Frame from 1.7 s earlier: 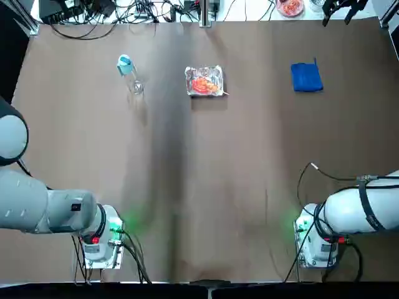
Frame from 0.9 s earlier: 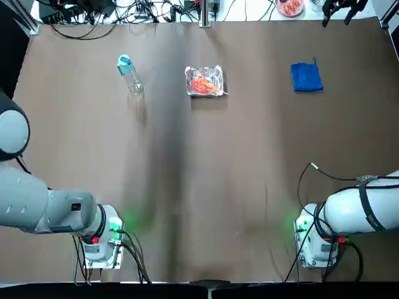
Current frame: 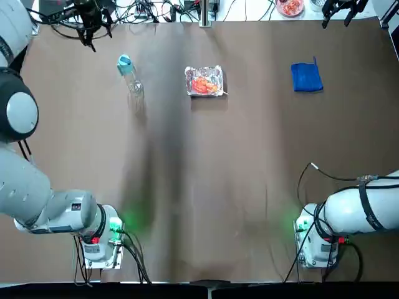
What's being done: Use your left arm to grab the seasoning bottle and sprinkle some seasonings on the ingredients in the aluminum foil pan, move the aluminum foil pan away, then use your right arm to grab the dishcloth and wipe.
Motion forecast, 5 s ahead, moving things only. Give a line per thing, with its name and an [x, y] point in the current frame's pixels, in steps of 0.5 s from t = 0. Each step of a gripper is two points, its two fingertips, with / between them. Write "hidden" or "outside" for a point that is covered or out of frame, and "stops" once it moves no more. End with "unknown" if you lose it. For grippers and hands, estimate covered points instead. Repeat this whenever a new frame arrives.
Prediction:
clear seasoning bottle with blue cap: [130, 74] [130, 74] [130, 74] [130, 74] [130, 74] [130, 74] [130, 74] [130, 74] [131, 71] [136, 60] [148, 49]
left gripper: [95, 52]/[112, 37] [108, 64]/[116, 47] [113, 70]/[119, 54] [117, 78]/[124, 62] [117, 79]/[124, 63] [117, 78]/[124, 61] [118, 77]/[124, 63] [120, 76]/[125, 65] [122, 73]/[126, 64] [126, 63]/[131, 53] [137, 54]/[143, 45]
right gripper: [324, 28]/[347, 26] [324, 29]/[347, 27] [324, 29]/[347, 27] [324, 29]/[347, 27] [324, 29]/[347, 27] [324, 29]/[347, 27] [324, 29]/[347, 27] [324, 29]/[347, 27] [324, 29]/[347, 27] [323, 29]/[345, 27] [318, 35]/[338, 34]

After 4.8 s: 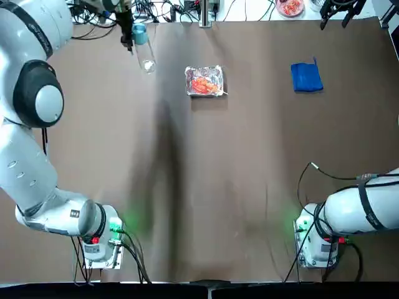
clear seasoning bottle with blue cap: [143, 48] [156, 51] [168, 55] [169, 60] [168, 61] [169, 61] [170, 61] [171, 63] [170, 56] [169, 44] [155, 32]
left gripper: [132, 54]/[137, 42] [144, 55]/[153, 48] [155, 57]/[167, 54] [163, 62]/[173, 58] [167, 63]/[175, 58] [168, 62]/[176, 58] [169, 63]/[177, 58] [170, 65]/[177, 60] [165, 59]/[173, 52] [158, 48]/[167, 40] [142, 39]/[148, 29]
right gripper: [322, 29]/[343, 27] [312, 44]/[331, 43] [304, 59]/[319, 58] [302, 66]/[316, 65] [303, 69]/[316, 69] [302, 71]/[316, 71] [300, 75]/[313, 75] [299, 77]/[313, 77] [299, 78]/[312, 78] stops

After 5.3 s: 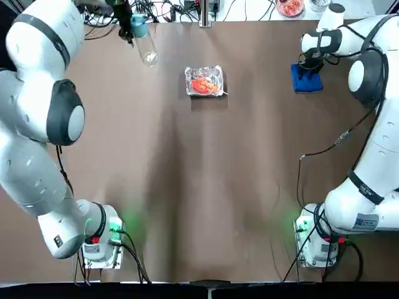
clear seasoning bottle with blue cap: [143, 40] [132, 51] [129, 59] [127, 68] [125, 75] [125, 74] [125, 74] [125, 74] [125, 74] hidden hidden
blue dishcloth: [307, 77] [307, 77] [307, 78] [307, 78] [307, 78] [307, 78] [306, 76] [303, 70] [293, 68] [288, 68] [287, 68]
left gripper: [133, 47]/[138, 35] [123, 58]/[128, 47] [120, 65]/[126, 54] [118, 71]/[123, 60] [114, 76]/[120, 64] [108, 64]/[114, 47] [110, 49]/[120, 33] [128, 51]/[144, 41] [151, 64]/[169, 59] [166, 75]/[182, 71] [176, 85]/[191, 80]
right gripper: [300, 79]/[310, 79] [300, 79]/[309, 79] [301, 79]/[308, 79] [302, 79]/[307, 79] [303, 78]/[306, 78] [303, 78]/[306, 78] [304, 74]/[307, 74] [303, 67]/[306, 67] [293, 64]/[297, 64] [289, 64]/[292, 64] [288, 64]/[291, 64]

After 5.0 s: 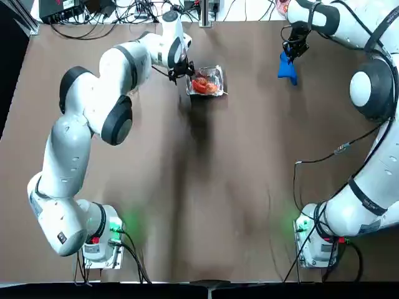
aluminum foil pan with food: [204, 82] [205, 82] [205, 82] [206, 96] [206, 110] [206, 129] [206, 142] [206, 150] stops
blue dishcloth: [287, 68] [284, 68] [276, 69] [266, 73] [255, 77] [244, 81] [231, 87] [220, 91] [210, 95] [202, 97] [209, 92]
left gripper: [176, 85]/[191, 80] [182, 88]/[192, 83] [187, 87]/[190, 85] [187, 97]/[190, 95] [187, 107]/[190, 105] [186, 122]/[189, 120] [185, 139]/[191, 136] [183, 144]/[194, 141] [173, 116]/[190, 113] [145, 64]/[164, 61] [114, 43]/[136, 40]
right gripper: [288, 64]/[291, 64] [284, 63]/[288, 63] [277, 63]/[280, 63] [267, 67]/[270, 67] [256, 70]/[259, 70] [245, 74]/[248, 74] [231, 79]/[234, 79] [219, 84]/[222, 84] [209, 87]/[213, 87] [201, 90]/[205, 90] [208, 85]/[211, 85]

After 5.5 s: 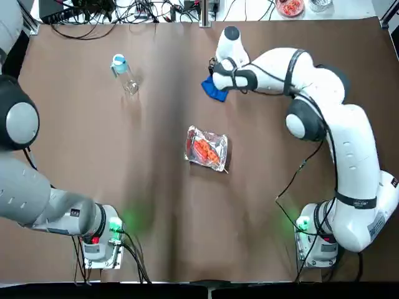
blue dishcloth: [215, 88] [206, 92] [198, 95] [209, 90] [220, 85] [219, 83] [217, 81] [215, 79] [240, 64] [285, 56] [310, 58]
left gripper: [85, 24]/[109, 20] [80, 22]/[105, 19] [76, 21]/[100, 17] stops
right gripper: [214, 80]/[217, 80] [206, 85]/[209, 85] [198, 89]/[201, 89] [208, 85]/[212, 85] [219, 81]/[222, 81] [219, 78]/[223, 78] [218, 76]/[221, 76] [216, 73]/[220, 73] [243, 57]/[246, 57] [287, 49]/[290, 49] [311, 53]/[314, 53]

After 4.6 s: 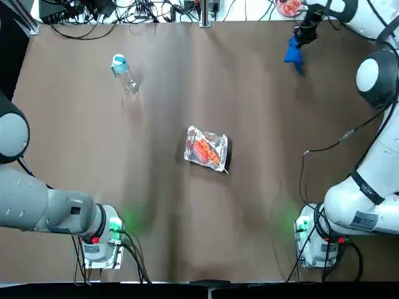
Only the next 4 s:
blue dishcloth: [294, 54] [313, 59] [311, 63] [307, 68] stops
right gripper: [296, 47]/[299, 48] [314, 54]/[317, 55] [310, 60]/[313, 60] [304, 65]/[307, 66] [301, 64]/[312, 65] [304, 46]/[320, 45] [312, 25]/[332, 22] [318, 16]/[340, 12] [322, 18]/[344, 15]

